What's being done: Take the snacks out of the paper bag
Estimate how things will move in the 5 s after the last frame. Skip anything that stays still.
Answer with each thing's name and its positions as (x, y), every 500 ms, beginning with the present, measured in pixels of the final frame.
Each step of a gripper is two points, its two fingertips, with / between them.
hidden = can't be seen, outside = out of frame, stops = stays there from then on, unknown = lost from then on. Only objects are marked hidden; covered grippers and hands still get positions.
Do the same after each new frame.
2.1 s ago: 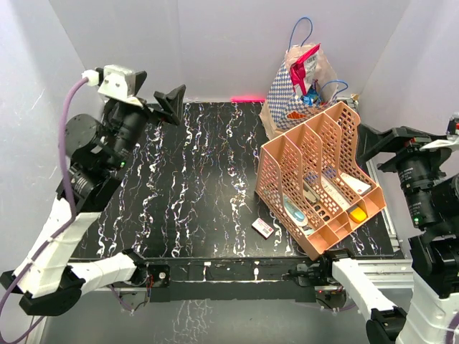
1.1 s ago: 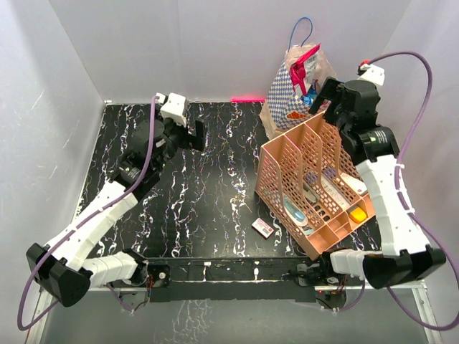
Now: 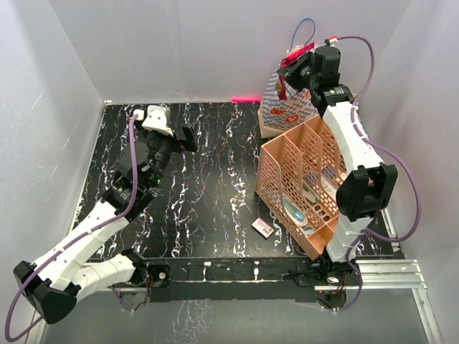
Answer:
checkered paper bag: (291, 97) (280, 108) (275, 115) (275, 115) (273, 115) (261, 121) (233, 140) (232, 139) (232, 139) (232, 138) (227, 131)
large red chip bag: (296, 73) (289, 92) (283, 97) (282, 97) (280, 97) (262, 102) (229, 124) (228, 124) (229, 124) (229, 123) (223, 119)
blue chip bag: hidden (287, 121) (286, 123) (288, 123) (287, 123) hidden hidden hidden hidden hidden (219, 139)
robot's left gripper: (166, 115)/(198, 121) (189, 111)/(218, 114) (209, 81)/(234, 77) (243, 77)/(259, 73) (250, 87)/(263, 81) (223, 75)/(240, 68) (145, 82)/(173, 72) (149, 111)/(177, 102) (156, 134)/(180, 121) (194, 141)/(207, 124) (201, 110)/(201, 109)
robot's right gripper: (278, 70)/(279, 71) (277, 105)/(278, 106) (285, 124)/(286, 125) (290, 131)/(291, 131) (284, 126)/(285, 126) (230, 109)/(231, 109) (168, 136)/(177, 136) (246, 89)/(273, 80) (252, 84)/(273, 80) (253, 71)/(254, 70) (253, 65)/(253, 65)

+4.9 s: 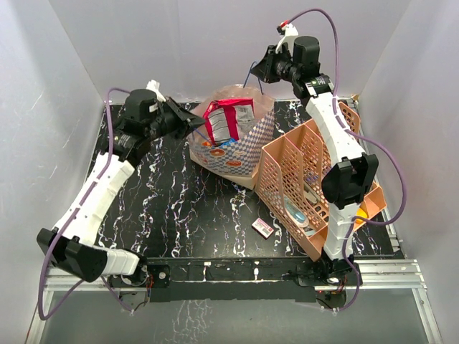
checkered paper bag: (232, 137) (214, 114) (207, 112) (210, 131) (220, 136) (232, 136) stops
large red chip bag: (229, 124) (204, 105) (194, 104) (198, 118) (211, 124) (225, 129) (232, 130) (237, 124) (235, 90) (187, 65) (131, 141)
blue chip bag: (225, 144) (202, 127) (195, 124) hidden hidden hidden hidden hidden hidden hidden hidden
green snack packet: hidden hidden (219, 105) (225, 120) (236, 125) (248, 126) (252, 127) (253, 129) stops
robot's left gripper: (204, 121)/(205, 119) (171, 81)/(172, 81) (160, 99)/(160, 98) (161, 88)/(162, 87) (141, 91)/(158, 75) (203, 97)/(231, 95) (207, 115)/(234, 113) (226, 112)/(227, 112) (232, 66)/(233, 66) (155, 51)/(156, 51) (144, 126)/(146, 126)
robot's right gripper: (251, 70)/(252, 70) (256, 52)/(256, 52) (253, 69)/(254, 69) (263, 69)/(263, 70) (265, 78)/(266, 78) (282, 80)/(283, 80) (286, 82)/(287, 82) (286, 86)/(288, 86) (288, 89)/(289, 89) stops

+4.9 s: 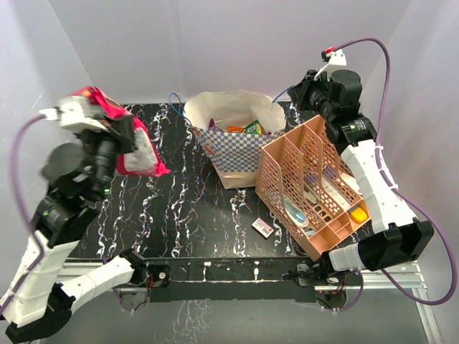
checkered paper bag: (235, 135) (235, 135) (235, 135) (235, 135) (234, 134) (233, 133) (233, 133) (235, 130) (240, 111) (236, 113) (225, 127)
large red chip bag: (128, 136) (153, 173) (146, 130) (146, 134) stops
green snack packet: (252, 131) (252, 131) (252, 131) (252, 131) (252, 131) (251, 131) (250, 130) (251, 127) (249, 105) (243, 107) (235, 122)
robot's left gripper: (134, 113)/(135, 113) (160, 161)/(161, 161) (144, 116)/(145, 116) (142, 117)/(143, 117) (136, 161)/(150, 142) (151, 127)/(167, 109) (166, 115)/(182, 99) (178, 105)/(179, 105) (185, 88)/(186, 88) (185, 115)/(185, 114) (183, 149)/(184, 149)
robot's right gripper: (289, 89)/(290, 89) (289, 90)/(290, 90) (290, 90)/(291, 90) (290, 90)/(291, 90) (279, 85)/(280, 85) (276, 81)/(277, 81) (275, 82)/(276, 82) (274, 82)/(275, 82) (292, 53)/(293, 53) (286, 39)/(287, 39) (218, 81)/(218, 81)

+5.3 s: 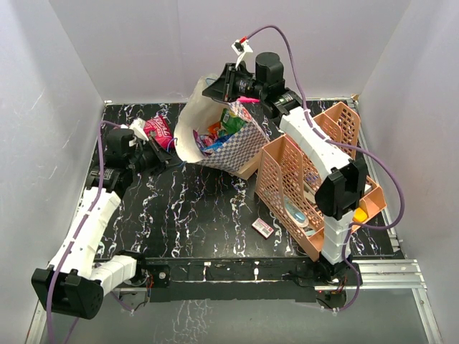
checkered paper bag: (221, 129) (222, 130) (225, 130) (230, 128) (225, 132) (221, 139) stops
small blue candy packet: (212, 148) (210, 152) (212, 155) (220, 153) (217, 156) (216, 159) (216, 159) (216, 160) (216, 160) hidden hidden
robot's left gripper: (181, 161)/(181, 160) (186, 179)/(187, 178) (217, 172)/(218, 172) (228, 163)/(228, 163) (192, 185)/(206, 182) (192, 157)/(205, 157) (211, 149)/(216, 149) (215, 152)/(230, 153) (215, 157)/(229, 159) (208, 161)/(223, 163) (210, 157)/(211, 157)
robot's right gripper: (204, 91)/(204, 91) (211, 70)/(211, 69) (239, 52)/(239, 52) (239, 49)/(240, 49) (217, 72)/(218, 71) (219, 72)/(219, 72) (220, 72)/(220, 71) (217, 75)/(218, 74) (218, 73)/(219, 73) (220, 75)/(221, 75) (222, 77)/(222, 76)

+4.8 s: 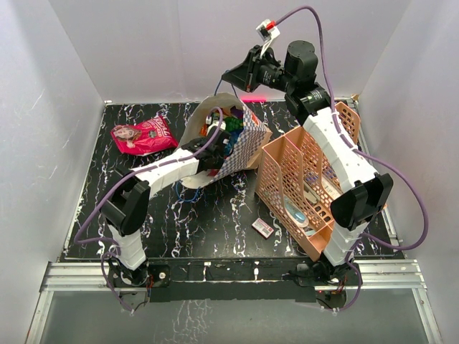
checkered paper bag: (222, 140) (222, 140) (221, 139) (220, 137) (220, 137) (220, 137) (219, 138) (219, 138) (218, 144) (217, 151) (218, 151)
small blue candy packet: hidden hidden (194, 129) (148, 115) (124, 136) (124, 164) (125, 170) stops
green snack packet: (230, 125) (230, 126) (230, 124) (231, 123) (232, 123) (232, 123) (232, 123) (232, 123) (229, 125) (222, 130) (222, 130)
robot's left gripper: (213, 162)/(216, 162) (207, 147)/(209, 147) (209, 144)/(211, 144) (156, 124)/(158, 124) (128, 140)/(131, 139) (137, 170)/(139, 169) (129, 174)/(141, 167) (133, 146)/(152, 133) (194, 132)/(207, 137) (204, 158)/(218, 164) (206, 154)/(222, 158)
robot's right gripper: (221, 76)/(222, 75) (223, 77)/(223, 77) (227, 80)/(228, 80) (231, 80)/(232, 80) (233, 82)/(234, 82) (234, 84)/(235, 84) (234, 85)/(234, 85) (233, 87)/(234, 86) (227, 106)/(227, 105) (212, 115)/(212, 114) (213, 114)/(213, 114)

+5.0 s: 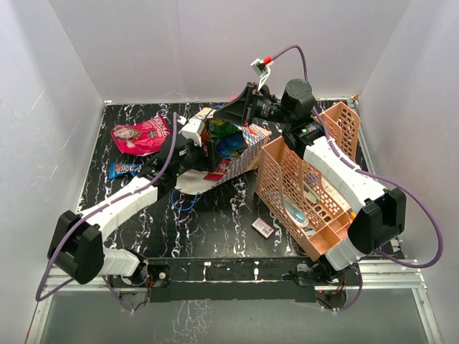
blue chip bag: (231, 145) (233, 143) (231, 145) (234, 146) (239, 149) (240, 148) (240, 148) (240, 148) (232, 150) (222, 154) (217, 141)
green snack packet: (222, 130) (228, 128) (227, 129) (228, 130) (227, 133) (221, 134) (221, 134) (220, 133) (228, 136) (240, 144) (240, 145)
robot's left gripper: (207, 154)/(222, 158) (212, 148)/(231, 153) (212, 148)/(231, 153) (216, 153)/(232, 156) (234, 165)/(250, 171) (227, 152)/(241, 158) (220, 148)/(239, 157) (228, 150)/(231, 151) (224, 156)/(226, 157) (213, 152)/(215, 152) (205, 132)/(207, 133)
robot's right gripper: (213, 114)/(213, 114) (215, 112)/(215, 112) (215, 112)/(215, 112) (218, 104)/(219, 103) (222, 109)/(222, 108) (221, 113)/(222, 113) (221, 113)/(222, 113) (222, 112)/(222, 112) (224, 110)/(225, 110) (228, 110)/(229, 110) (230, 109)/(231, 109)

